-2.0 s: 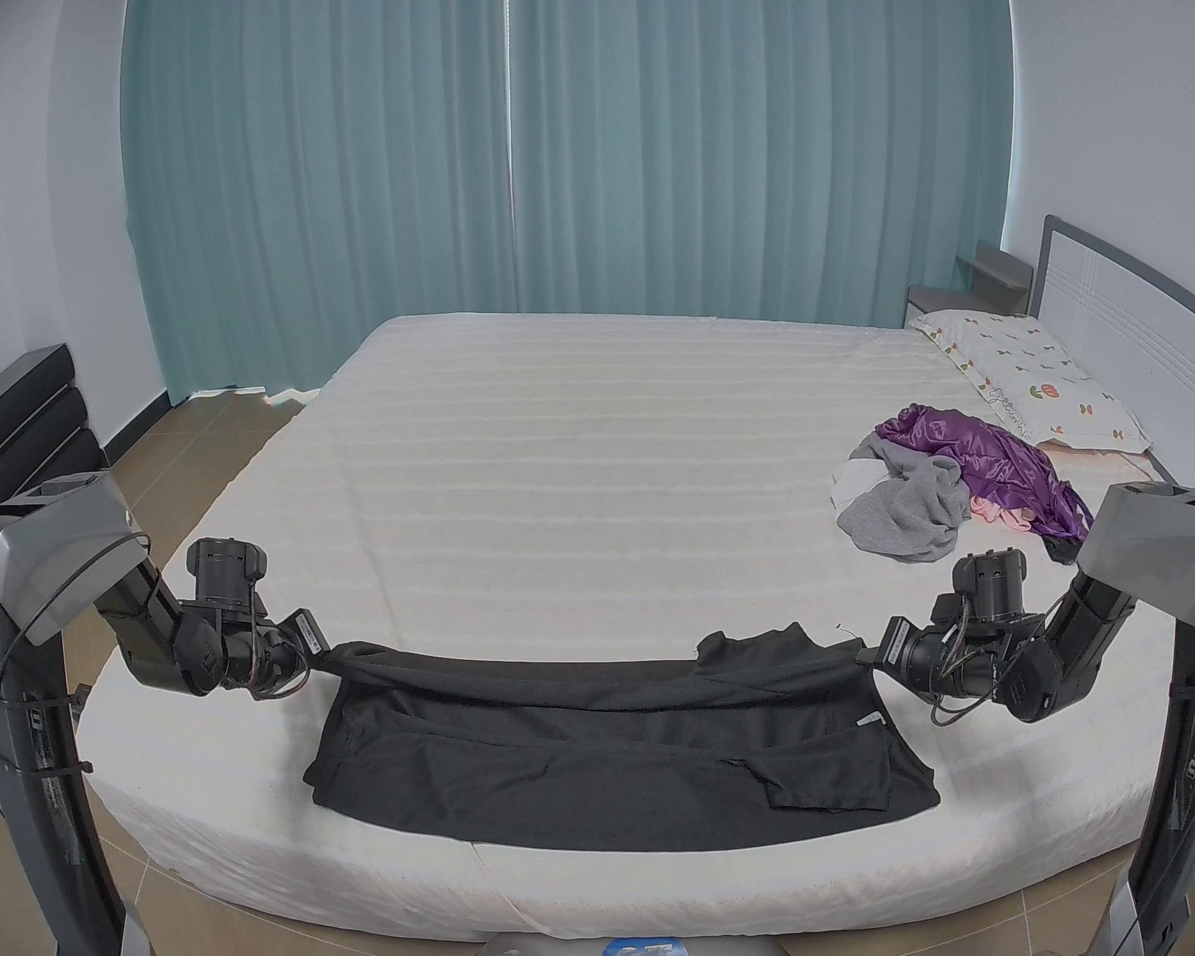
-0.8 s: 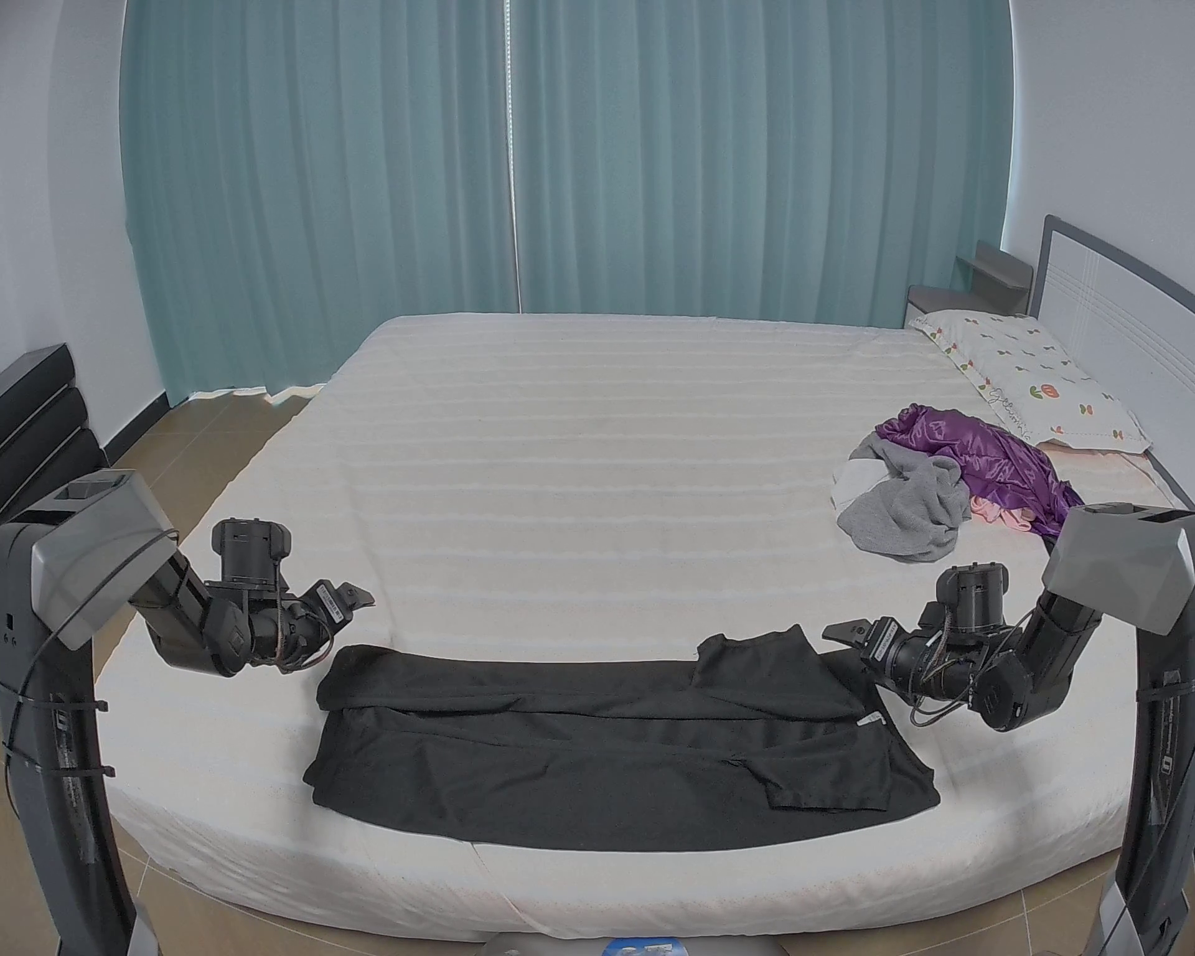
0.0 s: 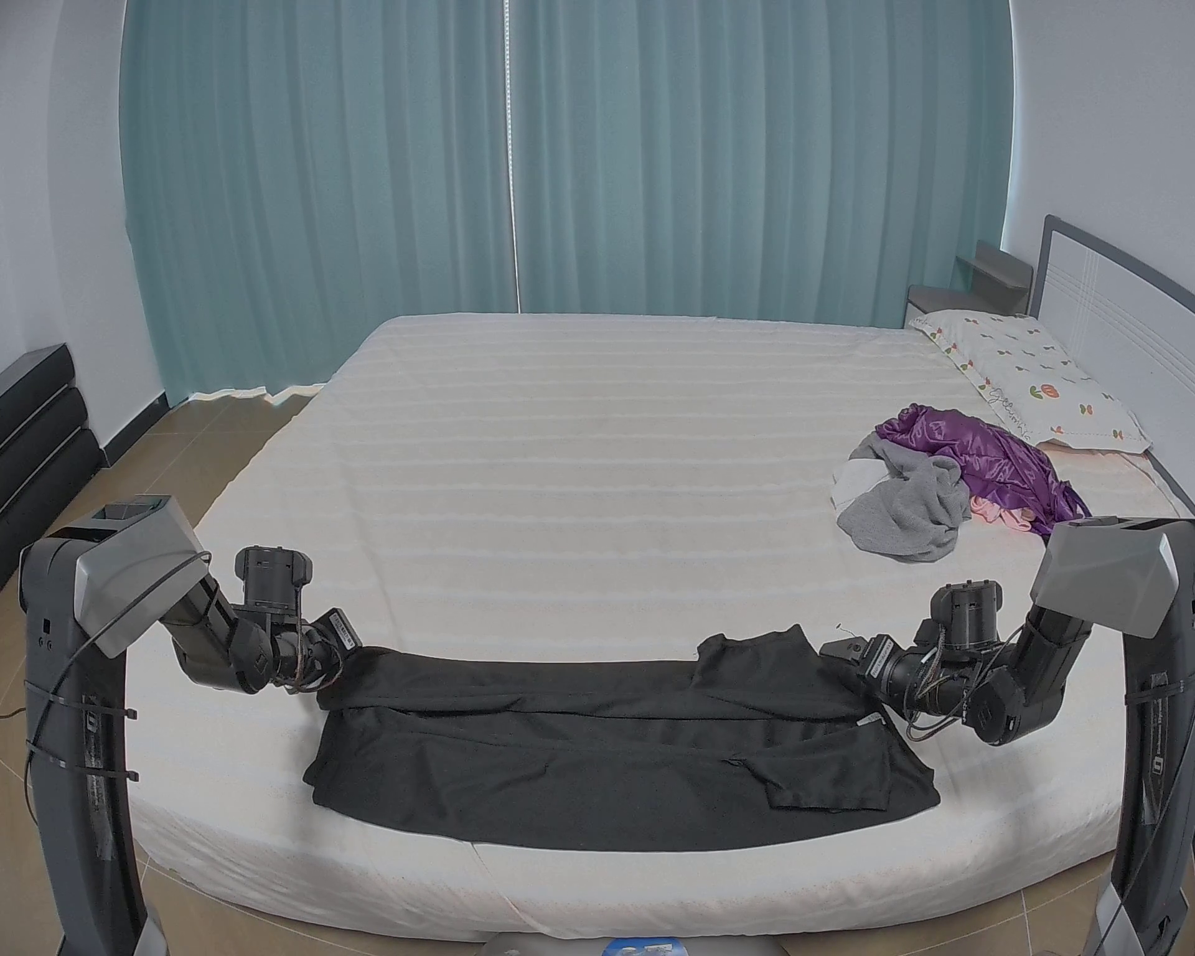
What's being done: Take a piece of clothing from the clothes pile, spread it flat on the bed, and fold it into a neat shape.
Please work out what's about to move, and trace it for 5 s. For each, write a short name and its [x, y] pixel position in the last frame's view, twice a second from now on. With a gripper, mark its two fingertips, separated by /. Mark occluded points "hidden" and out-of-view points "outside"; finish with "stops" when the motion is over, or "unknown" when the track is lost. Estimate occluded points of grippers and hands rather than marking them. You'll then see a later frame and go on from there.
black shirt: [622, 743] [620, 743] [620, 743] [621, 743] [622, 743] [622, 738] [621, 730] [620, 717] stops
robot's left gripper: [342, 649]/[345, 647] [321, 635]/[324, 632] [322, 638]/[325, 636] [324, 641]/[327, 639] [324, 644]/[330, 639] [295, 669]/[344, 618] [296, 724]/[348, 673] [314, 761]/[375, 718] [325, 751]/[329, 749] [315, 767]/[318, 765] [283, 761]/[343, 717]
robot's right gripper: [826, 651]/[870, 691] [830, 649]/[876, 690] [844, 641]/[890, 681] [861, 658]/[867, 664] [861, 647]/[877, 661] [864, 637]/[905, 687] [861, 676]/[900, 728] [861, 686]/[900, 740] [870, 701]/[910, 754] stops

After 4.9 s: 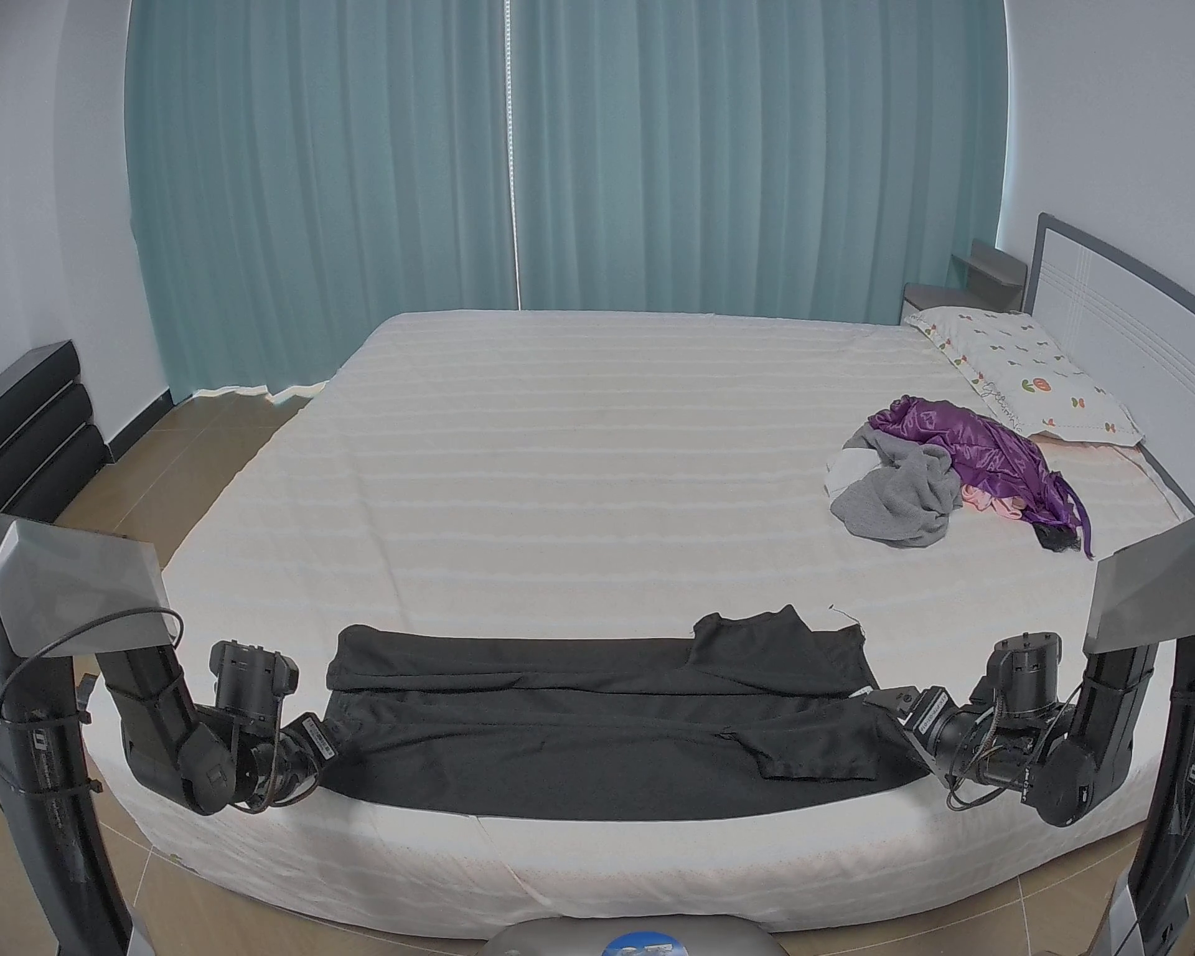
robot's left gripper: [284, 773]/[342, 733] [319, 717]/[377, 673] [337, 710]/[397, 676] [355, 699]/[361, 696] [333, 687]/[336, 684] [329, 681]/[332, 678] [329, 680]/[332, 678] [324, 684]/[327, 681] [307, 698]/[311, 696] [291, 713]/[294, 711] [284, 745]/[287, 744]
robot's right gripper: [871, 700]/[911, 752] [869, 700]/[909, 753] [867, 703]/[907, 755] [866, 704]/[907, 756] [859, 697]/[903, 743] [852, 683]/[898, 712] [833, 686]/[877, 704] [863, 697]/[866, 698] [888, 681]/[890, 682] [913, 705]/[916, 705] [929, 717]/[932, 719]

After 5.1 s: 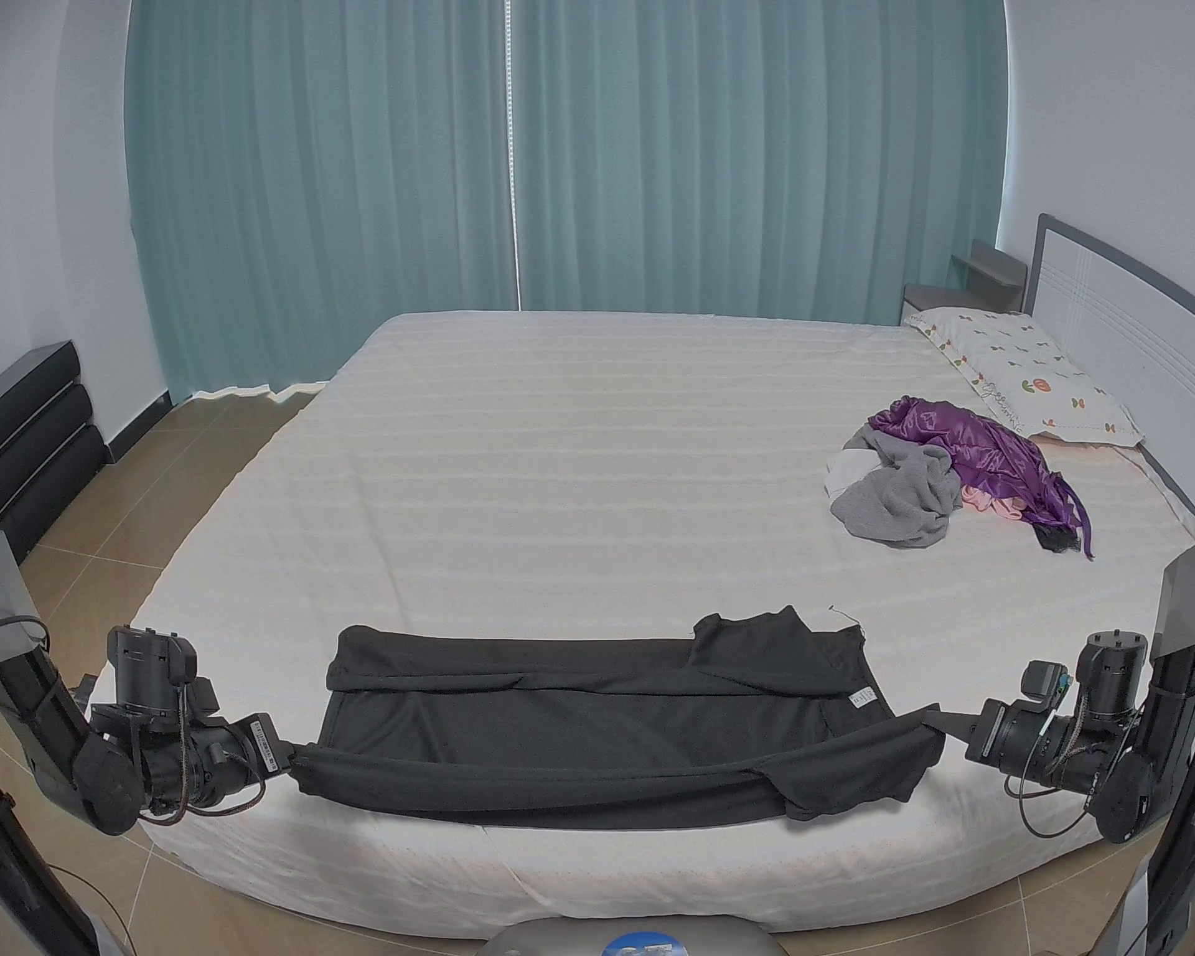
robot's left gripper: [284, 748]/[288, 746] [301, 722]/[305, 720] [324, 720]/[327, 719] [330, 725]/[334, 724] [303, 737]/[368, 711] [307, 689]/[366, 646] [328, 668]/[353, 650] [328, 646]/[331, 644] [321, 629]/[324, 626] [319, 629]/[322, 626] [313, 589]/[316, 587]
robot's right gripper: [930, 717]/[932, 718] [915, 710]/[917, 711] [888, 712]/[891, 713] [875, 714]/[877, 715] [846, 696]/[892, 718] [857, 658]/[893, 702] [858, 663]/[895, 708] [832, 658]/[880, 702] [809, 644]/[857, 685] [842, 649]/[845, 652] [856, 598]/[858, 601]

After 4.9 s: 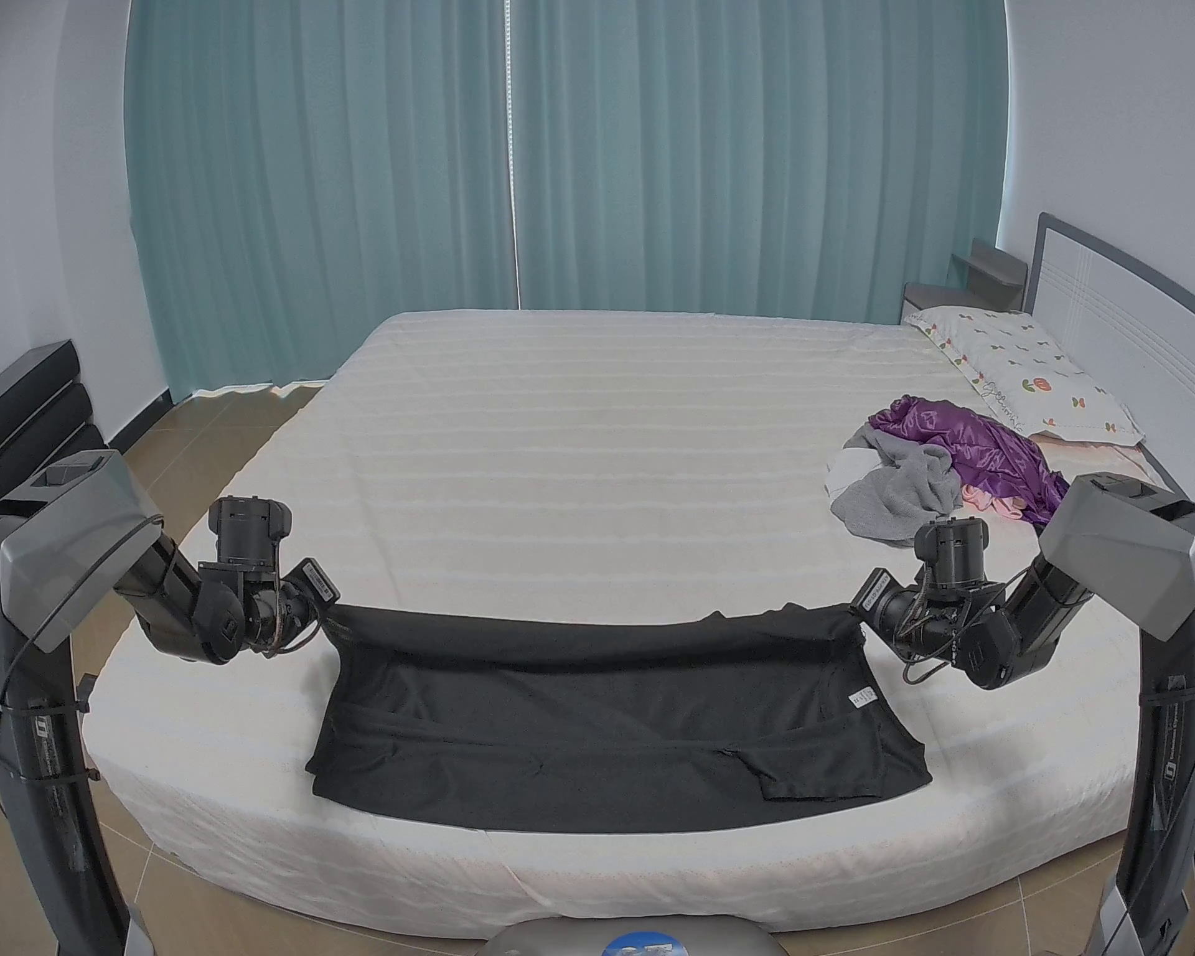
robot's left gripper: [313, 603]/[316, 601] [310, 555]/[312, 552] [306, 593]/[309, 590] [298, 648]/[301, 646] [305, 692]/[309, 690] [281, 720]/[337, 686] [295, 665]/[353, 624] [336, 653]/[360, 636] [335, 646]/[338, 644] [326, 648]/[337, 639] [308, 668]/[359, 620]
robot's right gripper: [855, 608]/[858, 611] [857, 573]/[860, 576] [865, 602]/[867, 605] [870, 650]/[873, 653] [867, 691]/[870, 693] [847, 673]/[888, 702] [849, 627]/[891, 679] [850, 626]/[887, 680] [849, 627]/[887, 681] [850, 622]/[887, 676] [854, 618]/[893, 671]

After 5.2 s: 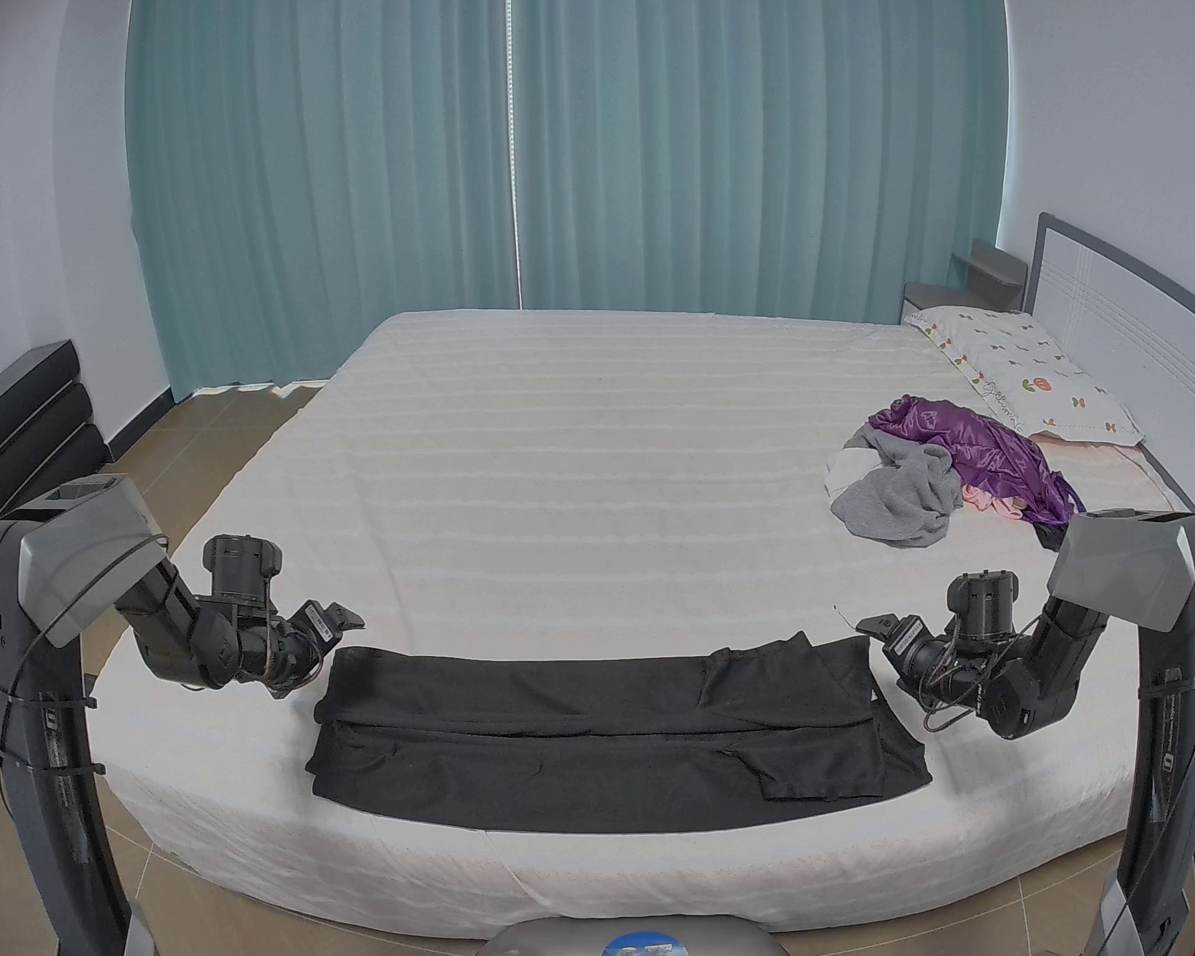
black shirt: [618, 738] [618, 738] [618, 738] [618, 738] [618, 738] [618, 738] [618, 738] [618, 738] [618, 732] [620, 702] [620, 696]
robot's left gripper: [309, 673]/[359, 623] [296, 704]/[353, 669] [310, 701]/[370, 677] [322, 704]/[386, 689] [327, 709]/[392, 695] [324, 709]/[390, 699] [353, 709]/[364, 707] [352, 706]/[358, 704] [349, 695]/[354, 693] [350, 679]/[356, 677] [366, 670]/[371, 668]
robot's right gripper: [862, 629]/[900, 682] [880, 659]/[914, 713] [876, 673]/[911, 726] stops

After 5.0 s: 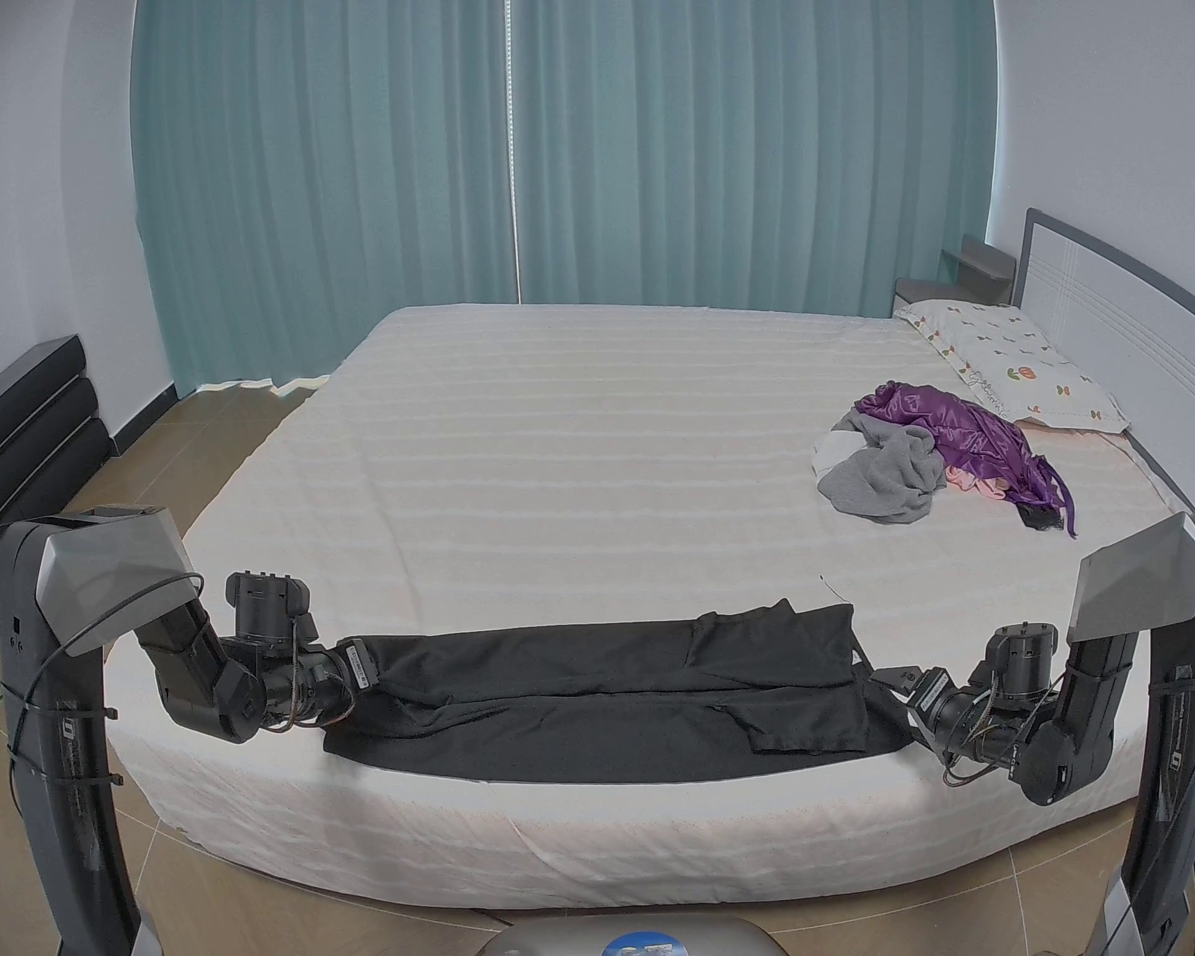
black shirt: [620, 696] [584, 696] [542, 698] [500, 700] [483, 703] [472, 706] [461, 709] [459, 708] [515, 709] [598, 711] [667, 711]
robot's left gripper: [366, 670]/[371, 668] [371, 647]/[376, 644] [384, 632]/[390, 629] [439, 614]/[446, 611] [493, 620]/[500, 618] [500, 643]/[553, 627] [442, 646]/[516, 603] [412, 675]/[466, 609] [379, 674]/[423, 602] [374, 682]/[417, 612] [376, 686]/[419, 617]
robot's right gripper: [875, 678]/[910, 730] [874, 678]/[909, 730] [874, 678]/[909, 730] [874, 678]/[909, 730] [874, 678]/[909, 730] [874, 679]/[909, 731] [874, 679]/[909, 731] [874, 679]/[909, 731] [872, 679]/[908, 731] [853, 671]/[891, 722] [776, 691]/[842, 720]

